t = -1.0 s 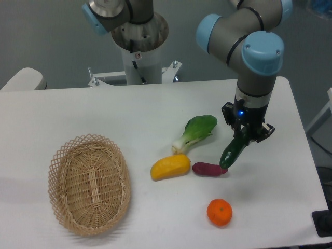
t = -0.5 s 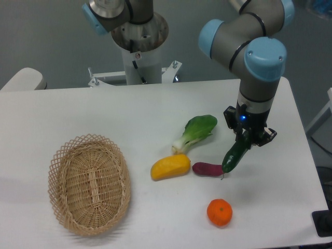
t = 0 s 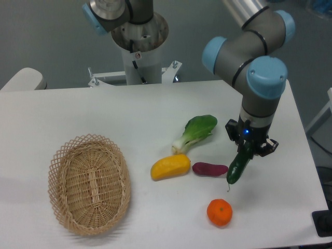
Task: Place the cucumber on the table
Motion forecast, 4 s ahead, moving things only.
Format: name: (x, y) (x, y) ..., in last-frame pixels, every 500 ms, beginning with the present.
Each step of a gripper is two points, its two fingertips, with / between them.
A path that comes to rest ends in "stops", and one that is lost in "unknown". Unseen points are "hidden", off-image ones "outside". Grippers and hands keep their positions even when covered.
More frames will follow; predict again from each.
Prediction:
green cucumber: (240, 162) (248, 176) (255, 180) (256, 177) stops
gripper: (249, 154)/(244, 151) (253, 169)/(247, 167) (265, 173)/(260, 171) (265, 172)/(254, 167) (279, 174)/(251, 162) (260, 175)/(230, 164) (208, 172)/(179, 159) (195, 160)/(165, 147) (195, 160)/(166, 147)

